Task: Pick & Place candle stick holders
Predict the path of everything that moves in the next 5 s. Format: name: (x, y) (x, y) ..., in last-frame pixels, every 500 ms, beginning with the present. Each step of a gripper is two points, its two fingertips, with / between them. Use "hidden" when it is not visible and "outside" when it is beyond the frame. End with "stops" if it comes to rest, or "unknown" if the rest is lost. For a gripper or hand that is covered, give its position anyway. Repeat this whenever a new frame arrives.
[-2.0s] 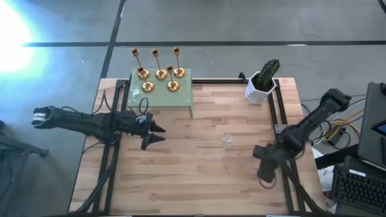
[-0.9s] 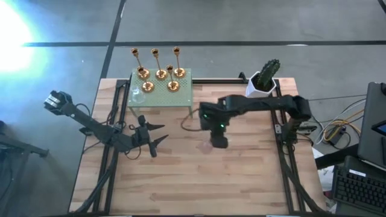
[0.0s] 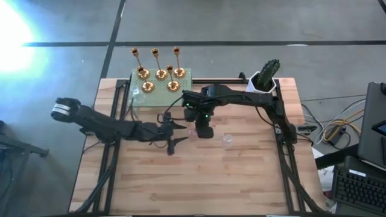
pink glass candle holder: (193, 133) (193, 131) (193, 131) (193, 131) (192, 130) (189, 126) (186, 122) (174, 112) (162, 101) (160, 97) (160, 95)
robot's left gripper: (186, 128)/(187, 137) (196, 125)/(198, 134) (198, 126)/(199, 134) (198, 127)/(199, 132) (198, 128)/(198, 133) (197, 127)/(198, 131) (190, 119)/(192, 123) (174, 101)/(177, 105) (161, 93)/(165, 95) (157, 90)/(162, 91) (157, 88)/(161, 89)
robot's right gripper: (197, 130)/(197, 130) (198, 130)/(197, 130) (198, 130)/(197, 130) (198, 130)/(197, 129) (198, 133)/(197, 128) (204, 127)/(203, 120) (223, 123)/(223, 117) (239, 135)/(240, 130) (246, 137)/(247, 133) stops

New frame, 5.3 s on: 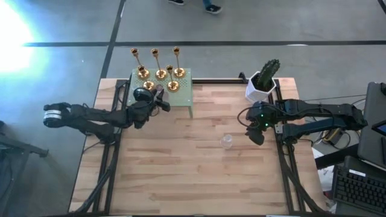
robot's left gripper: (159, 88)/(163, 89) (159, 88)/(163, 89) (159, 87)/(165, 89) (159, 88)/(168, 92) (151, 91)/(160, 96) (167, 108)/(174, 116) (178, 98)/(184, 105) (184, 95)/(188, 98) (181, 91)/(181, 91) (178, 90)/(178, 90) (175, 89)/(175, 89)

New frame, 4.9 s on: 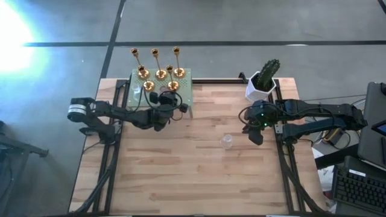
clear glass candle holder: (226, 142) (226, 142) (226, 142) (226, 142) (226, 142) (226, 142) (226, 142) (226, 142) (226, 139) (226, 137) (221, 135)
robot's left gripper: (175, 89)/(175, 89) (172, 89)/(172, 89) (169, 88)/(169, 88) (172, 88)/(172, 88) (187, 99)/(187, 99) (177, 123)/(177, 124) (174, 120)/(171, 129) (173, 121)/(171, 129) (174, 122)/(172, 130) (176, 123)/(175, 130) (192, 126)/(194, 134)
robot's right gripper: (243, 133)/(243, 131) (243, 133)/(243, 131) (243, 133)/(243, 131) (243, 133)/(243, 131) (238, 131)/(238, 129) (235, 133)/(235, 129) (231, 137)/(232, 131) (229, 138)/(230, 131) (229, 139)/(229, 134) (231, 136)/(231, 136) (224, 127)/(224, 127)

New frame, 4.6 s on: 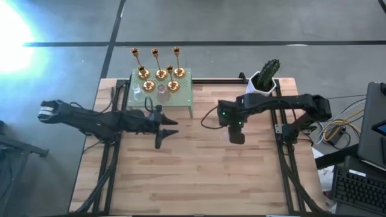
clear glass candle holder: (226, 137) (220, 134) (215, 132) (213, 131) (212, 131) (212, 131) (210, 129) (201, 118) (191, 105) (183, 95) (180, 94)
robot's left gripper: (177, 123)/(178, 130) (197, 126)/(198, 134) (209, 125)/(210, 133) (212, 127)/(213, 135) (214, 128)/(214, 135) (214, 129)/(214, 134) (214, 126)/(214, 132) (209, 119)/(211, 124) (188, 92)/(192, 94) (185, 87)/(190, 88) (181, 88)/(186, 89)
robot's right gripper: (230, 134)/(230, 134) (223, 127)/(223, 127) (215, 129)/(215, 129) (213, 130)/(213, 129) (212, 131)/(212, 130) (212, 131)/(212, 130) (213, 131)/(212, 125) (232, 126)/(231, 118) (247, 122)/(247, 115) (250, 125)/(250, 118) (250, 125)/(250, 118)

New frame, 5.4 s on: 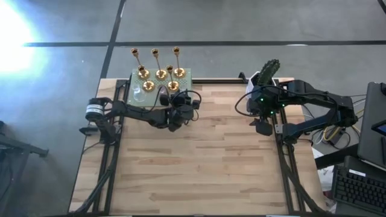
robot's left gripper: (181, 88)/(186, 89) (180, 89)/(185, 90) (179, 89)/(186, 90) (179, 89)/(186, 91) (179, 89)/(187, 91) (177, 89)/(186, 91) (176, 94)/(186, 96) (193, 140)/(194, 152) (164, 155)/(164, 155) (153, 155)/(153, 155) (155, 147)/(155, 147)
robot's right gripper: (250, 125)/(250, 118) (251, 126)/(251, 118) (251, 126)/(251, 118) (251, 126)/(251, 118) (251, 126)/(251, 118) (251, 126)/(251, 118) (251, 126)/(251, 118) (249, 125)/(249, 117) (241, 122)/(241, 114) (224, 121)/(224, 117) (221, 119)/(221, 119)

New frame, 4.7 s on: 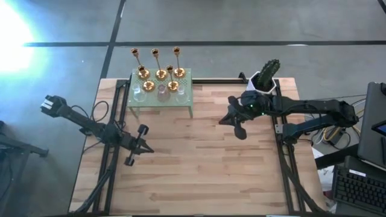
robot's left gripper: (154, 153)/(154, 153) (156, 143)/(156, 143) (157, 139)/(157, 139) (158, 132)/(158, 132) (158, 124)/(158, 125) (158, 124)/(158, 125) (152, 121)/(152, 122) (149, 120)/(149, 121) (150, 120)/(150, 121) (153, 130)/(152, 131) (152, 132)/(152, 133)
robot's right gripper: (219, 124)/(219, 123) (226, 119)/(226, 119) (236, 120)/(236, 120) (240, 119)/(240, 119) (240, 115)/(240, 115) (240, 115)/(240, 115) (251, 115)/(251, 115) (255, 117)/(255, 117) (249, 120)/(249, 120) (246, 123)/(246, 123) (246, 123)/(246, 123)

